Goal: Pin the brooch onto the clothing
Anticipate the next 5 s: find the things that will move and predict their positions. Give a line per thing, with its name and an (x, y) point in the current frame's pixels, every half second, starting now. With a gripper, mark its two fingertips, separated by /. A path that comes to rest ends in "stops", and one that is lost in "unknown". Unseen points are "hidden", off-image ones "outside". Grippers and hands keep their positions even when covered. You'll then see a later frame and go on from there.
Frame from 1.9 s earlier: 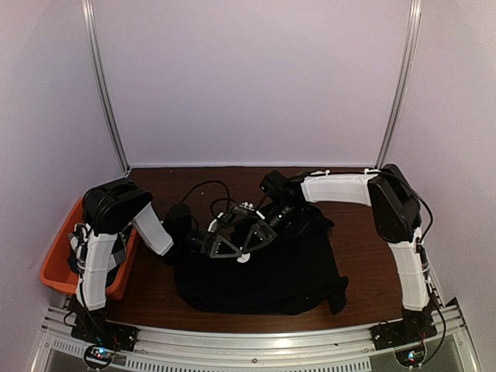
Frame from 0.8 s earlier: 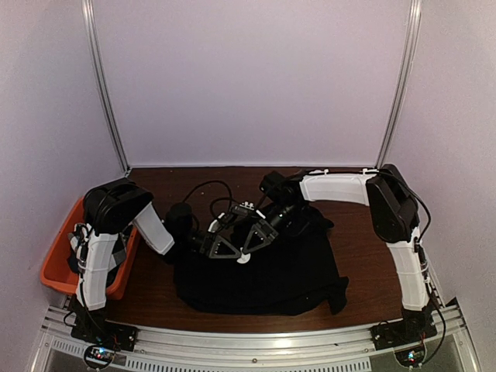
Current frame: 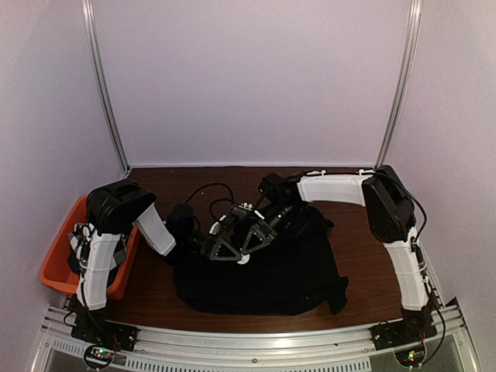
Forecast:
left gripper: (241, 256)/(241, 258) (242, 256)/(242, 258) (243, 257)/(243, 259) (243, 255)/(242, 258) (242, 253)/(241, 256) (240, 253)/(239, 256) (239, 252)/(238, 254) (237, 247)/(236, 250) (228, 212)/(227, 224) (240, 240)/(237, 247) (236, 242)/(233, 250)
right gripper: (242, 252)/(244, 254) (241, 251)/(244, 254) (241, 251)/(243, 253) (240, 250)/(242, 252) (238, 248)/(241, 250) (237, 247)/(239, 250) (237, 249)/(240, 252) (239, 252)/(242, 255) (242, 249)/(244, 251) (243, 245)/(246, 248) (244, 242)/(247, 244)

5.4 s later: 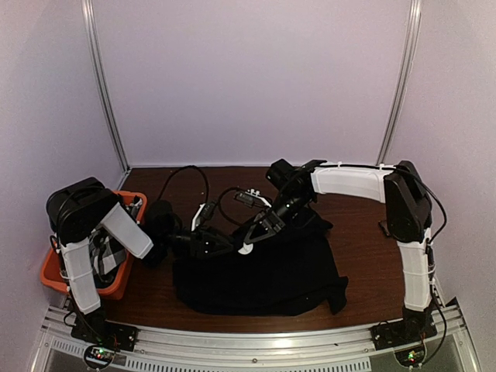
round white brooch: (246, 247) (245, 247) (246, 246) (246, 237) (246, 228) (246, 218) stops
left gripper: (234, 241)/(233, 250) (242, 243)/(239, 249) (243, 245)/(241, 248) (243, 236)/(241, 239) (243, 228)/(241, 231) (243, 219)/(241, 222) stops
right gripper: (245, 241)/(247, 243) (244, 241)/(246, 243) (245, 241)/(247, 243) (250, 229)/(251, 233) (256, 217)/(256, 223) (262, 205)/(260, 212) (257, 209)/(257, 214) (252, 213)/(253, 217) (248, 216)/(249, 219) stops

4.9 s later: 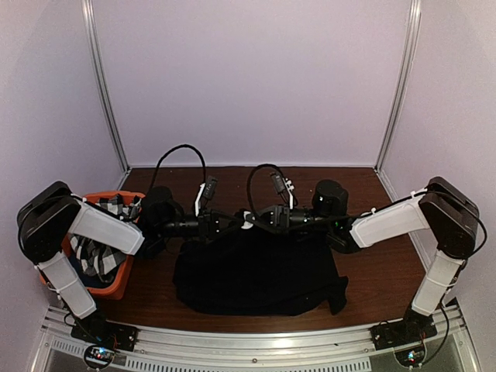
round white brooch: (247, 220) (247, 221) (247, 225) (250, 232) (250, 235) (251, 237) (251, 241) (251, 242) (251, 244) (252, 246) (253, 249)
left gripper: (244, 221)/(243, 224) (244, 221)/(243, 224) (239, 221)/(237, 224) (225, 218)/(223, 222) (224, 224)/(226, 234) (231, 230)/(234, 246) (244, 231)/(242, 245) (246, 239)/(244, 247) (248, 243)/(246, 248) (249, 245)/(247, 250) (250, 247)/(248, 251)
right gripper: (246, 216)/(248, 219) (247, 215)/(249, 218) (247, 218)/(248, 221) (248, 225)/(249, 229) (248, 227)/(250, 231) (248, 229)/(250, 232) (248, 232)/(250, 235) (247, 234)/(250, 237) (247, 236)/(250, 239) (248, 238)/(250, 241) (248, 240)/(251, 243)

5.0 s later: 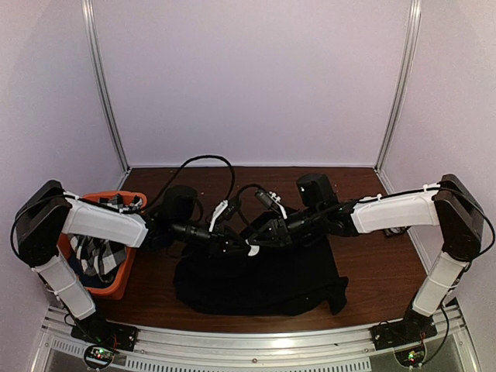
round white brooch: (253, 248) (256, 265) (260, 282) (264, 299) (264, 299) (264, 299) (264, 299) (258, 295) (239, 270) (229, 255) (221, 242)
black shirt: (263, 267) (264, 267) (264, 268) (264, 268) (264, 268) (264, 268) (264, 268) (264, 267) (264, 258) (261, 255) (259, 252)
left gripper: (250, 247)/(248, 251) (244, 245)/(241, 251) (238, 243)/(233, 251) (232, 240)/(226, 250) (239, 247)/(232, 259) (237, 260)/(231, 269) (233, 260)/(229, 268) (230, 258)/(226, 265) (210, 230)/(207, 235) (201, 217)/(199, 221) (195, 207)/(192, 211)
right gripper: (248, 240)/(250, 243) (257, 242)/(260, 245) (266, 243)/(269, 248) (275, 245)/(279, 251) (290, 206)/(296, 216) (287, 218)/(294, 225) (281, 217)/(286, 221) (286, 213)/(290, 217) (304, 210)/(308, 215) (309, 210)/(313, 215) (315, 209)/(319, 214)

